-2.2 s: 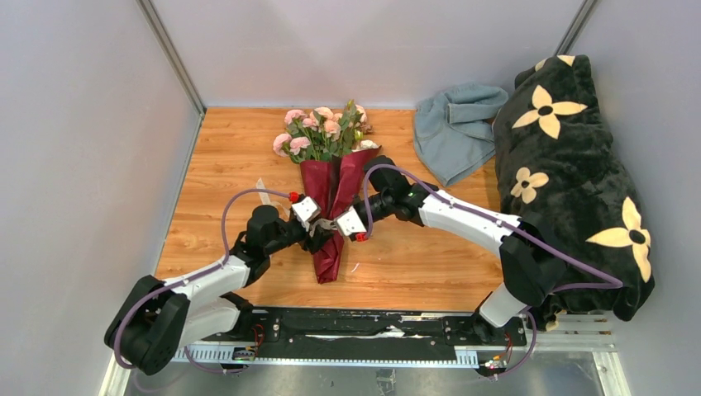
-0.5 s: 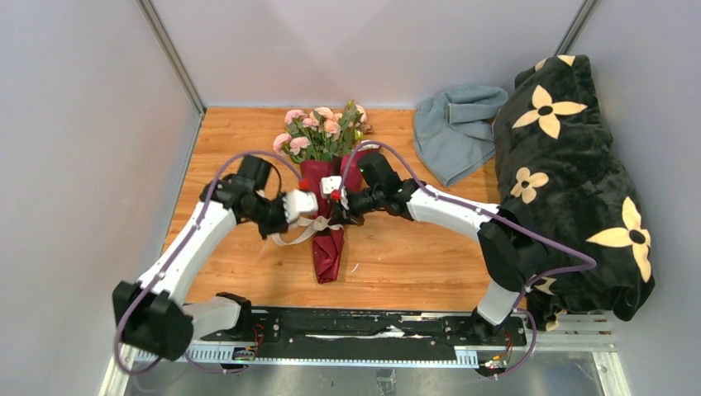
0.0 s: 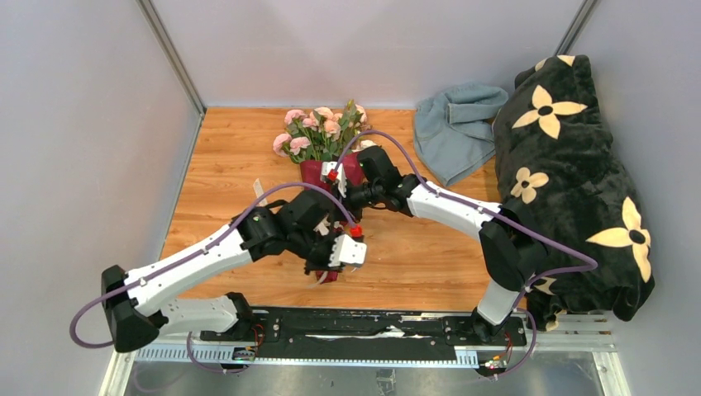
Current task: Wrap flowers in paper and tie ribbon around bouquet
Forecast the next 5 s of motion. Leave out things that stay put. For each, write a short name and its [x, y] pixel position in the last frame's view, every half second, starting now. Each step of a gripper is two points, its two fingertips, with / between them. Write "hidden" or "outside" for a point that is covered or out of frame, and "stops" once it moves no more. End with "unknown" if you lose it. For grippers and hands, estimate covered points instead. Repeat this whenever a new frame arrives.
cream ribbon: [305, 226] [310, 231] [316, 235] [322, 240] stops
robot's left gripper: [342, 271]/[342, 271] [368, 271]/[367, 281] [326, 218]/[331, 230] [288, 219]/[298, 223] [283, 212]/[293, 216] [275, 209]/[284, 212] [310, 210]/[314, 219] [316, 222]/[318, 232] [320, 219]/[321, 227] [325, 225]/[324, 233] [332, 223]/[331, 230]
robot's right gripper: [327, 220]/[327, 220] [328, 220]/[328, 220] [328, 219]/[328, 219] [310, 223]/[310, 223] [296, 228]/[307, 218] [295, 229]/[304, 216] [326, 215]/[331, 210] [325, 221]/[328, 217] stops

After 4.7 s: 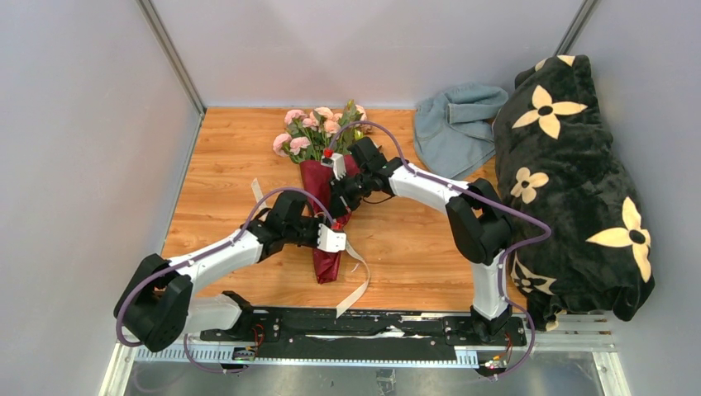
robot's left gripper: [327, 226]/[326, 234] [331, 224]/[330, 229] [323, 219]/[323, 219] [321, 219]/[321, 219] [322, 219]/[322, 219] [321, 223]/[321, 223] [318, 222]/[318, 222] [316, 220]/[316, 220] [317, 223]/[317, 223] [316, 217]/[319, 224] [304, 207]/[307, 227]
robot's right gripper: [328, 218]/[328, 218] [327, 218]/[327, 218] [331, 217]/[331, 217] [336, 214]/[340, 210] [333, 211]/[334, 211] [324, 224]/[325, 224] stops

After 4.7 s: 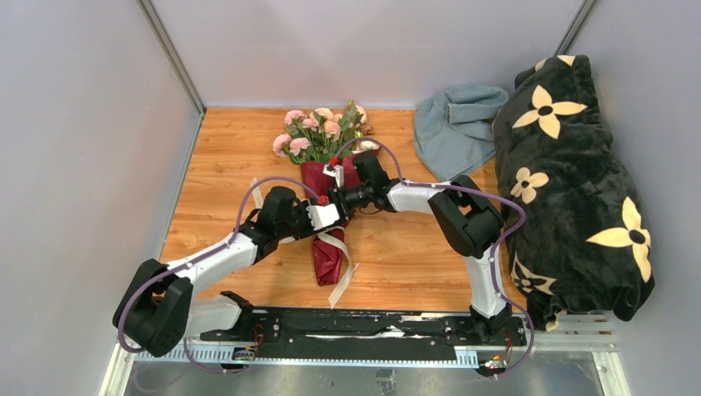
cream ribbon: [320, 238] [320, 237] [320, 236] [320, 234] [320, 233] [320, 233] [320, 235] [321, 238] [319, 235] [318, 231] [314, 224]
robot's left gripper: [313, 211]/[318, 224] [305, 214]/[305, 230] [312, 234]/[312, 235] [315, 224]/[315, 226] [315, 221]/[315, 223] [317, 217]/[316, 219] [311, 216]/[310, 221] [307, 191]/[304, 214] [304, 201]/[302, 208] [297, 210]/[297, 210] [292, 222]/[292, 223]
robot's right gripper: [318, 228]/[321, 226] [319, 226]/[320, 225] [318, 226]/[320, 225] [318, 227]/[320, 225] [316, 225]/[319, 223] [319, 227]/[321, 225] [321, 226]/[321, 226] [323, 228]/[323, 228] [326, 228]/[326, 228] [336, 212]/[336, 212] [354, 211]/[354, 211]

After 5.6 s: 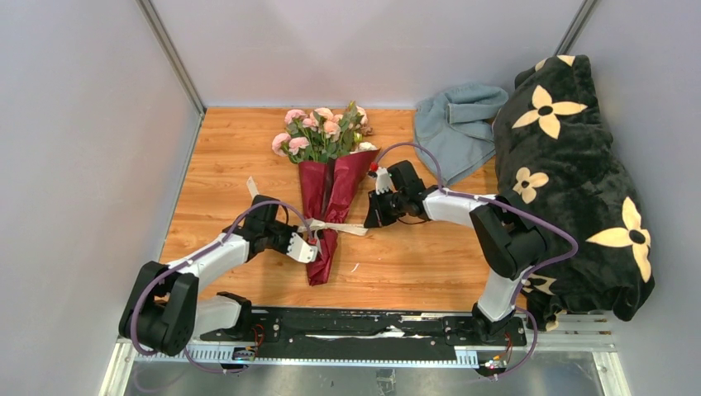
robot's left gripper: [288, 231]/[288, 231] [290, 215]/[287, 231] [316, 220]/[308, 243] [323, 234]/[319, 240] [310, 231]/[310, 231] [290, 252]/[290, 252] [289, 254]/[289, 254] [288, 260]/[288, 260] [287, 261]/[285, 264] [277, 208]/[281, 240] [287, 211]/[287, 212]
robot's right gripper: [365, 225]/[365, 225] [356, 227]/[363, 217] [355, 234]/[360, 222] [350, 232]/[354, 221] [353, 236]/[356, 224] [351, 234]/[356, 221] [338, 230]/[342, 223] [333, 224]/[337, 219] stops

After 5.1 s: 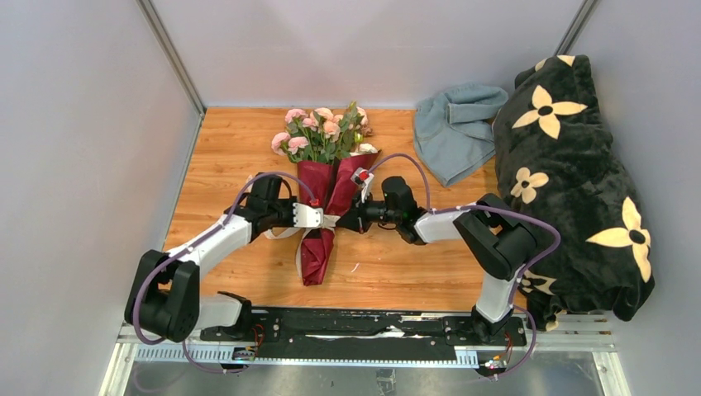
cream ribbon: [299, 228] [299, 223] [299, 219] [302, 218] [306, 219] [302, 215] [297, 212] stops
robot's left gripper: [288, 210]/[288, 210] [293, 200]/[293, 200] [291, 203]/[291, 203] [278, 174]/[280, 202] [287, 208]/[294, 223] [291, 222]/[294, 230] [285, 226]/[285, 226] [264, 246]/[264, 246] stops
robot's right gripper: [336, 224]/[336, 224] [346, 241]/[346, 241] [352, 250]/[352, 250] [350, 247]/[350, 247] [349, 247]/[349, 247] [348, 246]/[348, 246] [345, 239]/[345, 239] [335, 217]/[335, 216] [336, 228]/[338, 208] [327, 230]/[327, 213] [330, 226]/[330, 218]

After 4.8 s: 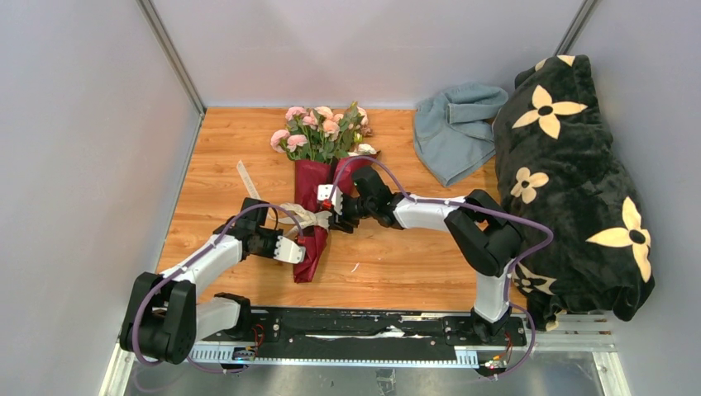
cream ribbon: [292, 211] [294, 218] [295, 221] [296, 213] [297, 205] [297, 205] [298, 206] [300, 207] [306, 213] [311, 217] [300, 208]
robot's left gripper: [265, 241]/[265, 241] [267, 233]/[265, 240] [283, 198]/[278, 223] [289, 202]/[289, 202] [300, 182]/[300, 182] [299, 186]/[299, 186] [298, 191]/[298, 191] [299, 193]/[299, 193] [300, 193]/[300, 195] [283, 179]/[286, 207] [285, 214]/[288, 223]
robot's right gripper: [328, 228]/[329, 213] [330, 226]/[330, 226] [325, 227]/[325, 227] [325, 228]/[325, 228] [339, 250]/[339, 250] [338, 249]/[338, 249] [346, 257]/[346, 257] [350, 260]/[350, 260] [352, 263]/[352, 262] [363, 239]/[369, 228] [355, 222]/[362, 216]

